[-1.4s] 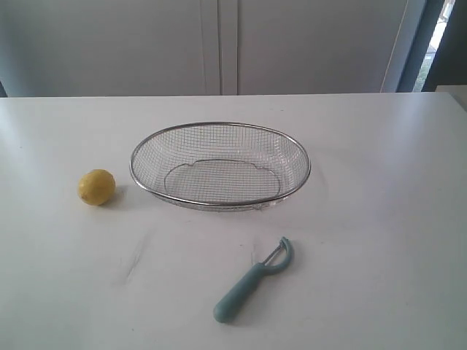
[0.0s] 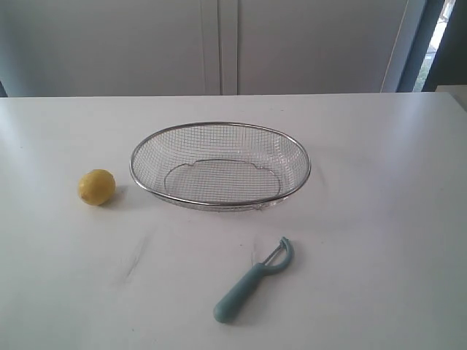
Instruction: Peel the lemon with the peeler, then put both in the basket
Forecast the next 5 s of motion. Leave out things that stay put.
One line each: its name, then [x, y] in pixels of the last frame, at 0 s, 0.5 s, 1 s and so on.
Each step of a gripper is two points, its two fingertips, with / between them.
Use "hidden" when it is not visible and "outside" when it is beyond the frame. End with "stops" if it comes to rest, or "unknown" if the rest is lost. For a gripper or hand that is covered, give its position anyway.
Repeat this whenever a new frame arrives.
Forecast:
robot's right gripper: outside outside outside outside outside outside outside outside [463, 244]/[463, 244] [357, 246]/[357, 246] [262, 263]/[262, 263]

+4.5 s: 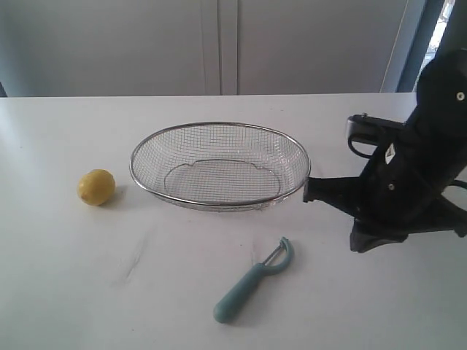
teal peeler: [253, 281] [253, 281] [253, 281] [253, 281] [253, 281] [253, 281] [256, 277] [261, 271] [273, 223] [278, 205] [279, 198]
robot's right gripper: [357, 246]/[357, 246] [262, 263]/[262, 263] [232, 274]/[232, 274] [232, 280]/[241, 286] [223, 277]/[249, 293] [226, 287]/[251, 302] [228, 291]/[247, 302] [238, 287]/[254, 301] [259, 231]/[279, 243] [257, 223]/[278, 225] [278, 227]/[296, 224]

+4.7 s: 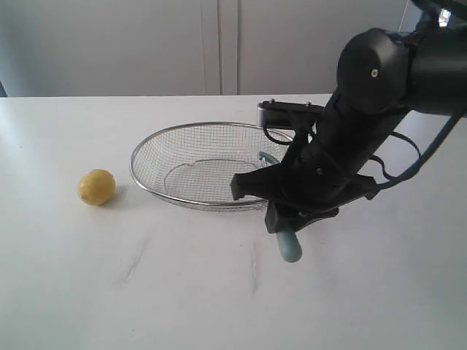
teal peeler: [278, 207] [279, 192] [272, 179] stops
robot's left gripper: outside outside outside outside outside outside outside outside outside outside [57, 173]/[60, 173]
robot's right gripper: [268, 228]/[288, 228] [274, 214]/[290, 211] [265, 201]/[281, 199] stops

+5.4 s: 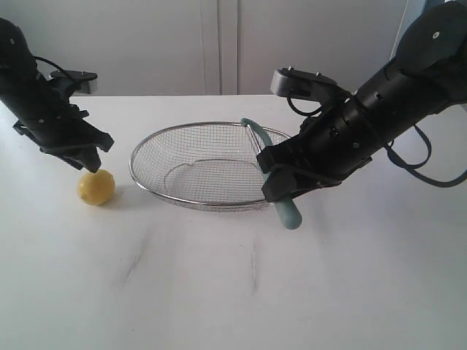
yellow lemon: [96, 187] [96, 187] [91, 185] [84, 169] [114, 134] [139, 107] [144, 110] [145, 114] stops
teal peeler: [272, 174] [273, 173] [273, 173] [272, 173] [268, 176] [258, 178] [221, 180] [189, 180] [184, 159] [189, 146] [194, 145]
robot's left gripper: [81, 166]/[102, 168] [81, 189]/[117, 193] [84, 192]/[117, 196] [59, 180]/[94, 183] [103, 129]/[128, 130] [153, 109]/[161, 113] [160, 121]/[163, 127] stops
robot's right gripper: [265, 196]/[280, 195] [265, 195]/[280, 194] [265, 195]/[280, 194] [265, 194]/[280, 193] [265, 197]/[281, 196] [249, 196]/[265, 199] [200, 203]/[217, 206] [177, 201]/[195, 205] [170, 177]/[188, 183] [171, 152]/[190, 159] [182, 163]/[200, 166]

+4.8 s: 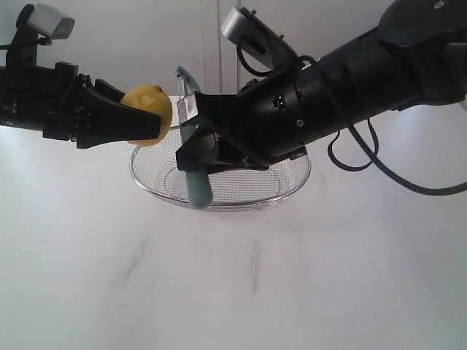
teal peeler: [193, 139] [191, 163] [182, 178] [179, 153] [192, 138] [205, 160] [194, 180] [180, 169] [180, 142] [180, 114] [194, 138]
robot's right gripper: [180, 161]/[198, 165] [181, 196]/[199, 200] [161, 197]/[179, 204] [162, 172]/[180, 180] [176, 148]/[194, 154] [195, 178]/[214, 181] [185, 201]/[203, 207] [158, 195]/[175, 204] [161, 158]/[179, 167] [163, 133]/[181, 143] [189, 158]/[207, 162]

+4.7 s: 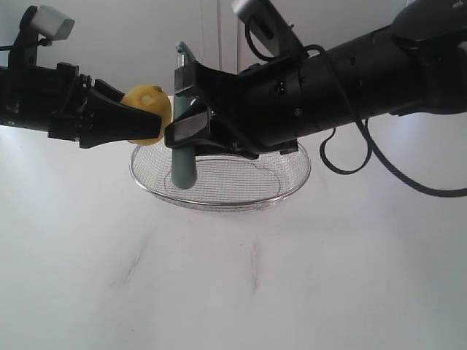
teal peeler: [184, 117] [199, 149] [214, 180] [197, 187] [177, 182] [173, 165] [179, 129] [185, 115] [194, 114] [225, 105] [252, 99]
robot's right gripper: [169, 138]/[187, 146] [204, 169]/[223, 171] [209, 199]/[228, 201] [185, 210]/[203, 215] [157, 202]/[174, 210] [155, 187]/[173, 195] [163, 142]/[181, 152] [169, 133]/[187, 142] [178, 135]/[196, 142] [199, 134]/[217, 138] [247, 109]/[263, 113]

